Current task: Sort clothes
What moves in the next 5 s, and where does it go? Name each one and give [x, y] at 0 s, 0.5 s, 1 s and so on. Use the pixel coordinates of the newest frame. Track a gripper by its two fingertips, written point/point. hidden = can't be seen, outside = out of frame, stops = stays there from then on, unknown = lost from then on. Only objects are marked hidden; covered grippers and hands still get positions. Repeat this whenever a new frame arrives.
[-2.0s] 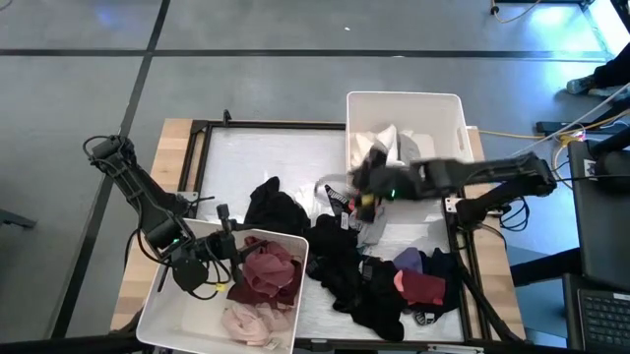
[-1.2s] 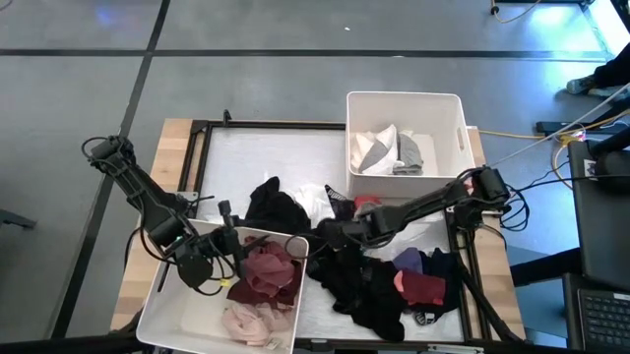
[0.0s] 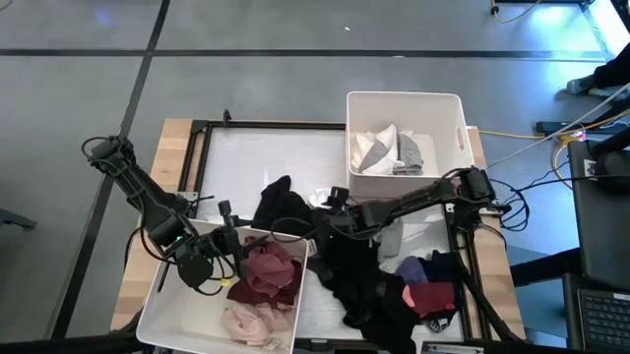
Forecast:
white sock: [327, 205] [327, 204] [325, 202] [325, 197] [336, 169] [370, 134] [398, 128] hidden hidden [392, 149] [392, 149]
robot's right gripper: [319, 221]/[322, 205] [319, 216]/[323, 204] [323, 208]/[323, 207] [325, 199]/[325, 199] [339, 172]/[339, 172] [381, 138]/[381, 137] [406, 133]/[406, 133] [404, 137]/[407, 134] [389, 157]/[400, 145] [391, 221]/[398, 206] [394, 229]/[403, 217]

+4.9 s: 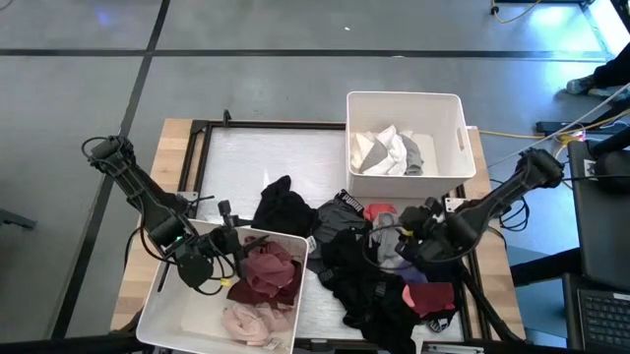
light grey sock: [387, 236] [387, 236] [387, 235] [386, 232] [378, 215] [383, 176] [390, 154] [392, 153] [395, 151] [391, 152] [390, 154]
robot's right gripper: [396, 231]/[404, 218] [385, 229]/[394, 218] [392, 223]/[392, 222] [391, 216]/[391, 216] [384, 205]/[384, 204] [386, 170]/[387, 169] [406, 117]/[406, 116] [406, 126]/[406, 125] [397, 142]/[399, 140] [392, 140]/[402, 129] [369, 198]/[373, 181]

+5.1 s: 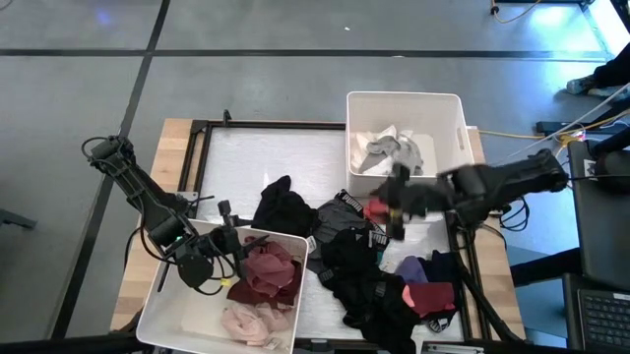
long black garment: [348, 266] [348, 266] [348, 266] [348, 266] [347, 265] [345, 262] [343, 255] [350, 220] [372, 184] [402, 149] [415, 123]
robot's right gripper: [367, 214]/[370, 196] [358, 266]/[357, 247] [354, 273]/[352, 256] [352, 265]/[352, 261] [350, 257]/[350, 257] [345, 243]/[345, 242] [348, 226]/[348, 224] [359, 192]/[360, 190] [390, 134]/[391, 133] [429, 70]/[431, 69] [460, 11]/[463, 10]

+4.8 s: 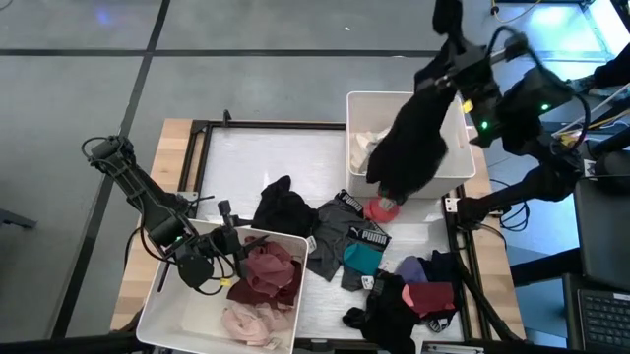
long black garment: [413, 126] [416, 118] [398, 144] [395, 147] stops
robot's left gripper: [266, 221]/[269, 234] [268, 215]/[272, 227] [269, 211]/[273, 223] stops
robot's right gripper: [450, 30]/[452, 28] [447, 23]/[449, 22] [391, 100]/[392, 99] [388, 123]/[391, 120] [387, 128]/[399, 114] [367, 201]/[372, 182] [337, 237]/[337, 218] [316, 229]/[319, 211] [310, 231]/[313, 215] [313, 226]/[314, 223] [314, 215]/[314, 214]

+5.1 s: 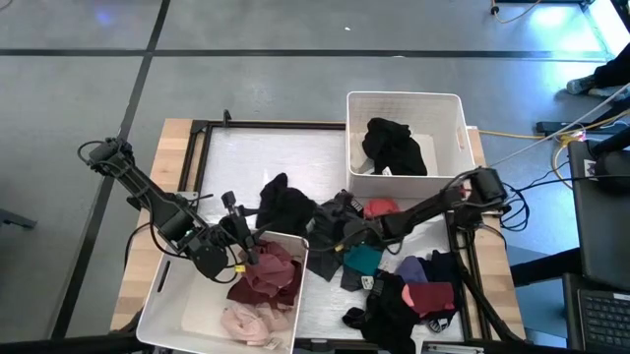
black garment with white label: [287, 208] [305, 204] [338, 175] [356, 120] [384, 110] [382, 123] [376, 141] [376, 143] [376, 143] [378, 143] [382, 140]
robot's right gripper: [315, 212]/[316, 212] [329, 185]/[330, 184] [352, 137]/[354, 136] [386, 79]/[387, 78] [436, 47]/[438, 46] [435, 73]/[437, 72] [417, 125]/[418, 124] [408, 133]/[417, 125] [359, 132]/[368, 122] [345, 125]/[353, 116] [352, 117]/[353, 116]

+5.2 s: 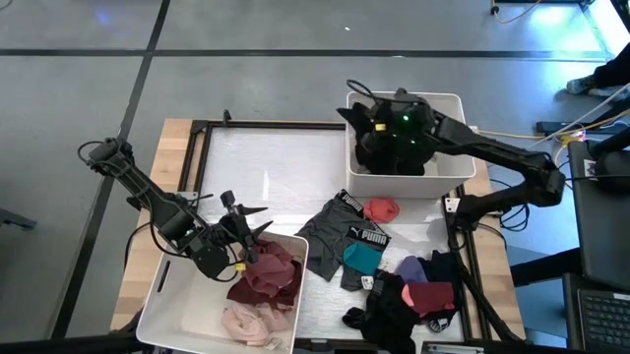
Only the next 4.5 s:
black garment with white label: [383, 139] [391, 147] stops
red rolled sock: [381, 210] [381, 210] [381, 210] [381, 210] [381, 210] [380, 210] [371, 216] [356, 225] [341, 233] [315, 252]
robot's right gripper: [363, 111]/[363, 111] [397, 142]/[399, 141] [401, 149]/[411, 139] [390, 203]/[396, 189] [382, 242]/[385, 227] [386, 219]/[391, 207] [387, 213]/[388, 210] [381, 211]/[381, 211] [356, 219]/[356, 219] [322, 247]/[322, 246]

